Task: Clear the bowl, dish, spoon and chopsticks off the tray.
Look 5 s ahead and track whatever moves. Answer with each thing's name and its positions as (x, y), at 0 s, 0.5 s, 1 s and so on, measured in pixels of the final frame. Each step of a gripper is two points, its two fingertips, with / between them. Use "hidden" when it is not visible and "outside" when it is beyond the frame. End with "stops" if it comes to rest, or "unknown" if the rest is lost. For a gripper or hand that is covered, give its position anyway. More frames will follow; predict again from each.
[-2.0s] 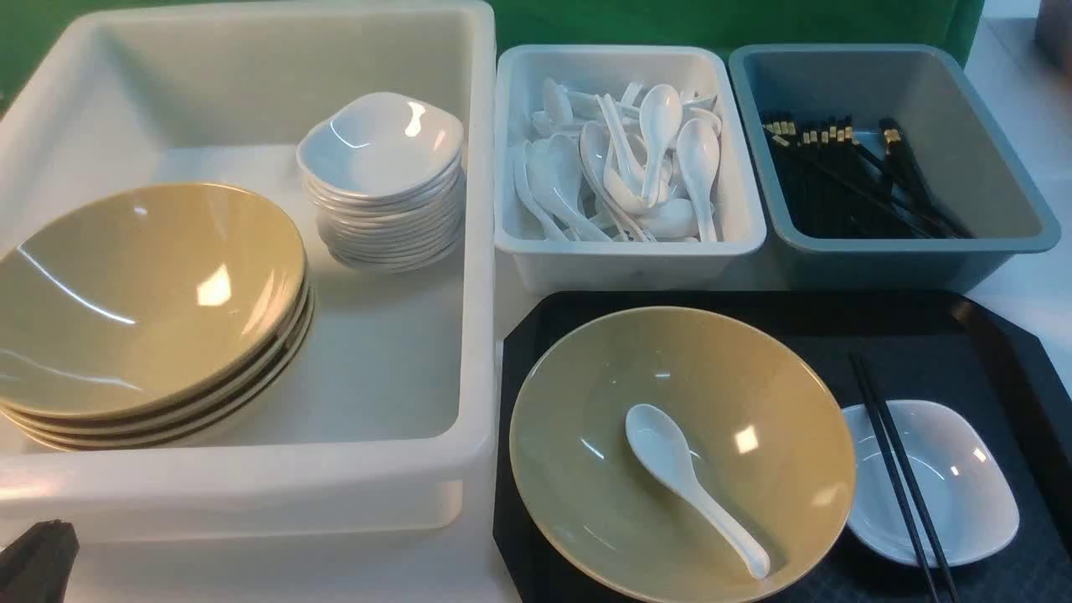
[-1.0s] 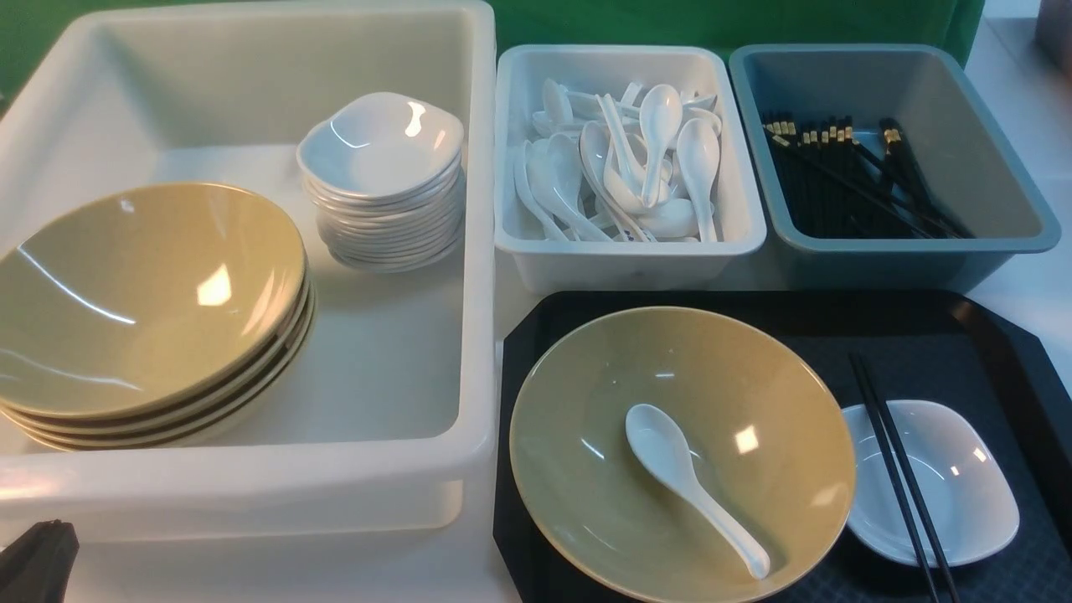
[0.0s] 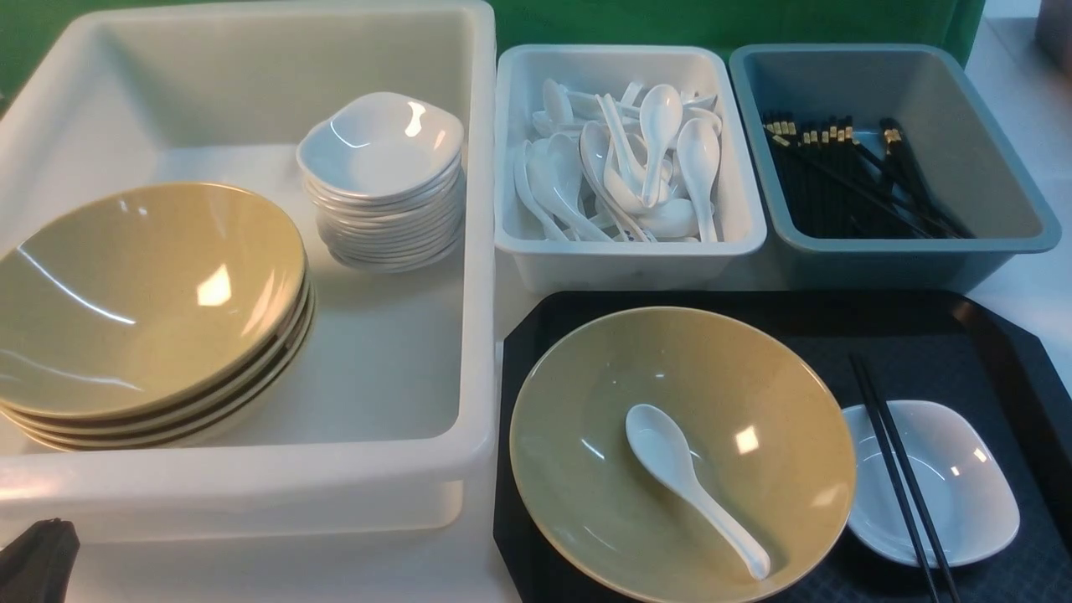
pair of black chopsticks: (903, 481) (903, 481) (903, 481) (903, 481) (903, 481) (907, 481) (910, 481) (951, 438) (968, 248) (916, 79) (875, 115)
robot's left gripper: (59, 543)/(59, 543) (59, 471)/(59, 471) (2, 397)/(2, 397) (24, 344)/(24, 344) (417, 385)/(417, 385) (476, 417)/(476, 417) (470, 409)/(470, 409) (464, 388)/(464, 388) (484, 393)/(484, 393) (501, 372)/(501, 372) (473, 407)/(473, 407)
robot's right gripper: outside outside outside outside (1017, 458)/(1029, 453) (889, 467)/(952, 447) (884, 472)/(908, 465) (911, 429)/(929, 425) (931, 210)/(950, 205) outside (851, 140)/(886, 142)

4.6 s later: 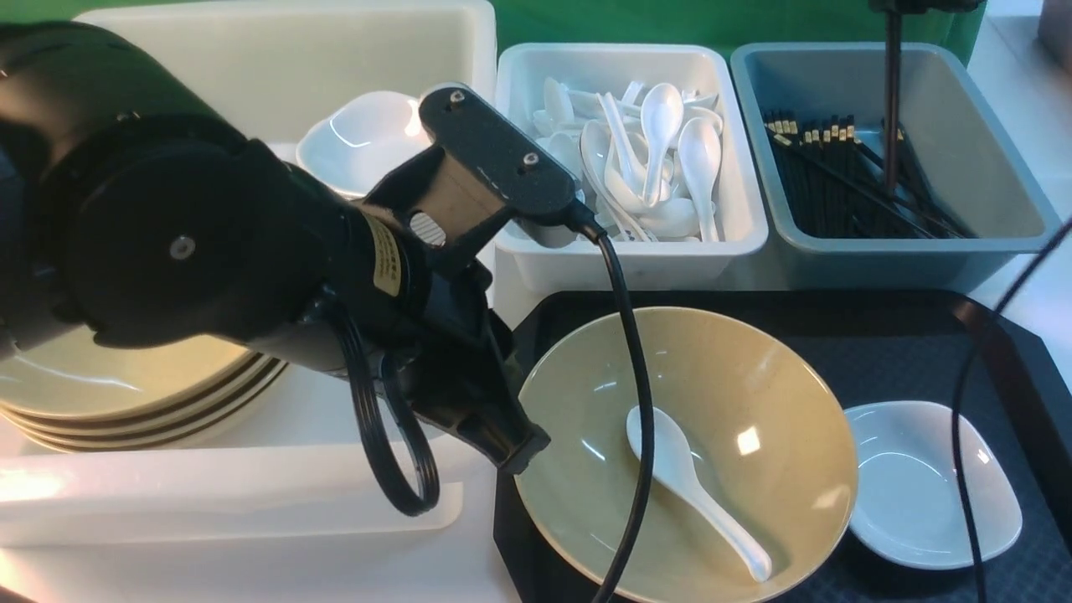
large tan bowl: (682, 454) (682, 454) (682, 454) (682, 454) (682, 454) (682, 454) (682, 454) (682, 454) (682, 454) (639, 428) (426, 297)
white soup spoon: (690, 484) (690, 484) (690, 484) (690, 484) (687, 487) (642, 131) (600, 143) (591, 164) stops
pair of black chopsticks: (893, 70) (871, 126) (849, 183) stops
robot's left gripper: (500, 375)/(500, 375) (474, 404)/(474, 404) (373, 357)/(373, 357) (366, 515)/(366, 515) (399, 485)/(399, 485) (373, 424)/(373, 424) (444, 503)/(444, 503) (524, 343)/(524, 343) (582, 274)/(614, 303) (587, 336)/(615, 362) (631, 298)/(633, 299)
robot's right gripper: outside (847, 163)/(895, 161) (758, 136)/(824, 106) (669, 485)/(721, 431) (680, 535)/(710, 502) (622, 121)/(631, 114) (610, 52)/(680, 35) (673, 20)/outside (919, 212)/(939, 194) (1040, 276)/(1061, 257) (1008, 213)/(1029, 193)

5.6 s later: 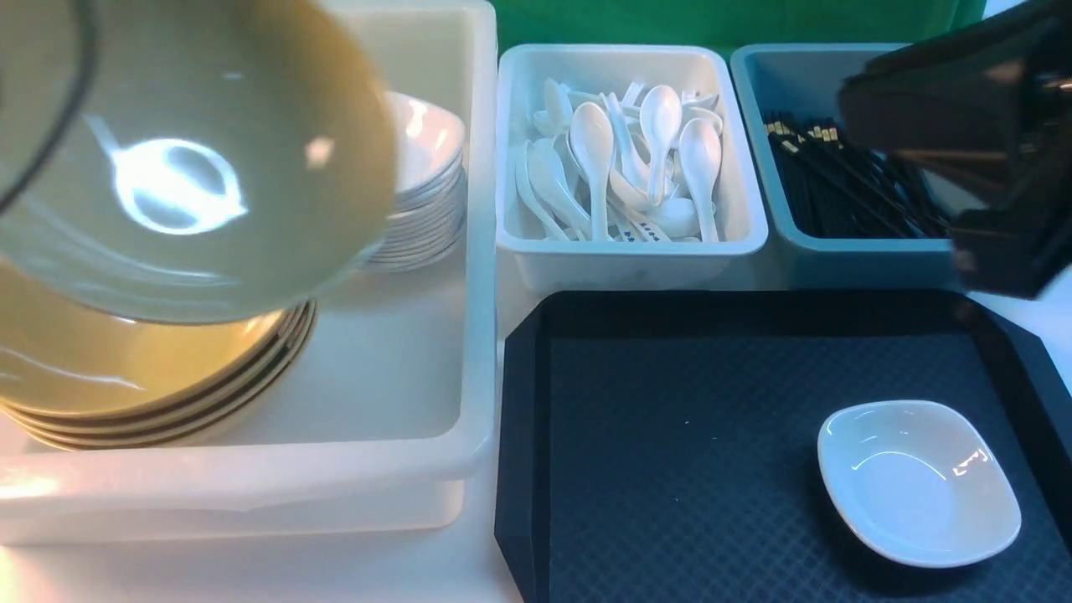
large tan bowl: (171, 141) (112, 265) (132, 286) stops
small white dish: (918, 482) (918, 482) (918, 482) (918, 482) (918, 482) (860, 406) (716, 215) (567, 104) (410, 114) (379, 129) (379, 139)
robot's left gripper: outside outside outside (332, 197)/(417, 210) (751, 365)/(823, 408) (827, 431)/(884, 469) (821, 307)/(823, 309) (316, 28)/(318, 28) (311, 93)/(315, 93) (273, 116)/(345, 118) outside
robot's right gripper: (849, 106)/(872, 84) (787, 149)/(809, 128) (805, 188)/(827, 165) (978, 282)/(1000, 259) outside outside outside (801, 303)/(812, 288) (751, 324)/(762, 311) (751, 330)/(762, 316) (776, 312)/(788, 296)

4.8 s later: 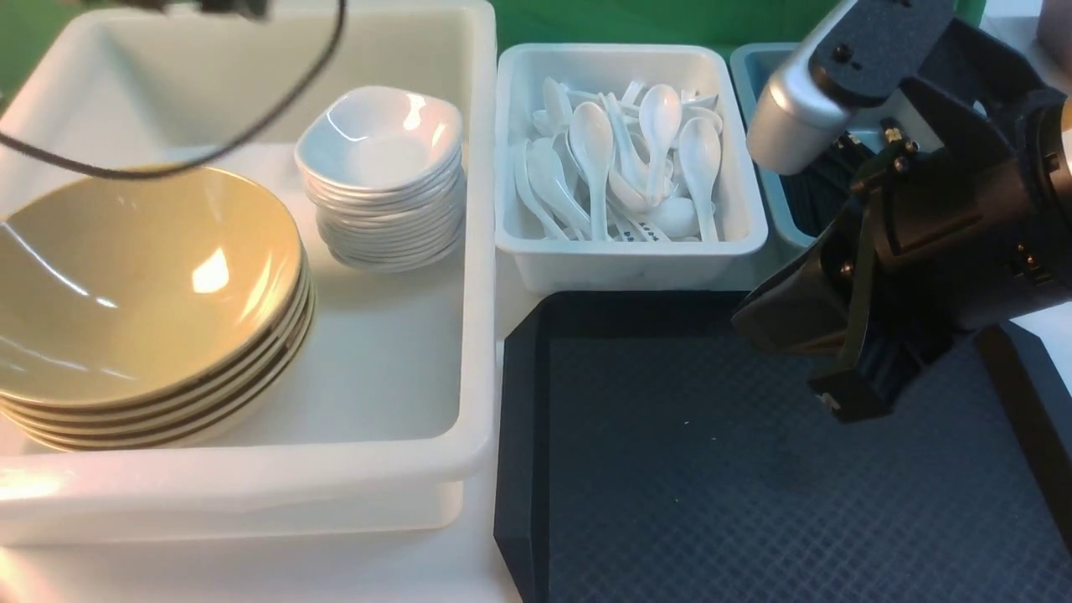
robot's right gripper: (751, 330)/(762, 315) (834, 269)/(848, 250) (1021, 270)/(1041, 248) (1020, 283)/(1041, 258) outside outside outside outside outside stops

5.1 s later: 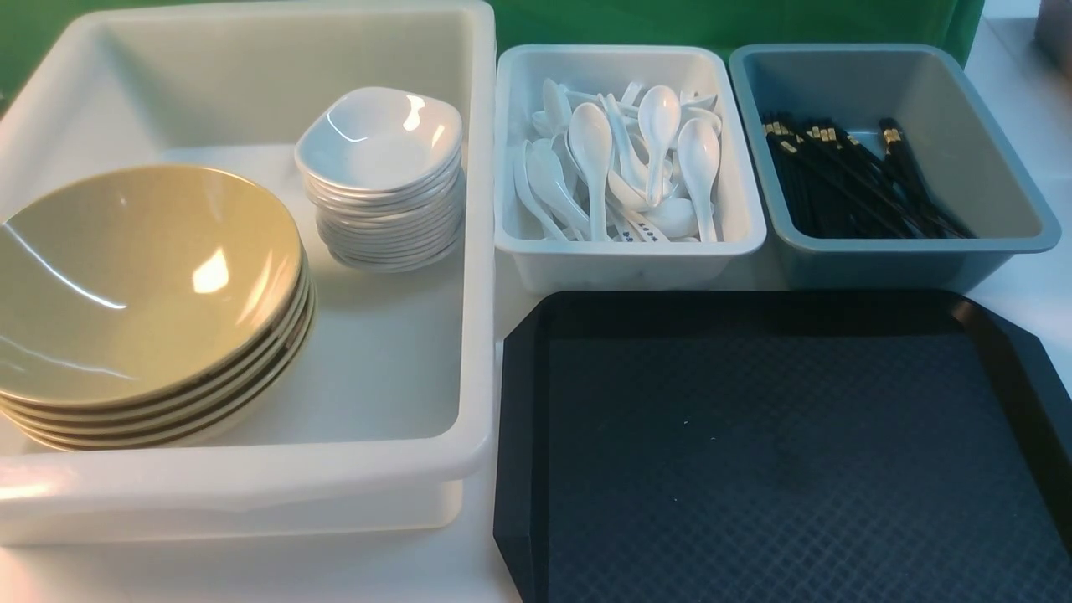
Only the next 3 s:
robot's left gripper: outside outside (39, 527)/(39, 527) (56, 543)/(56, 543) stops

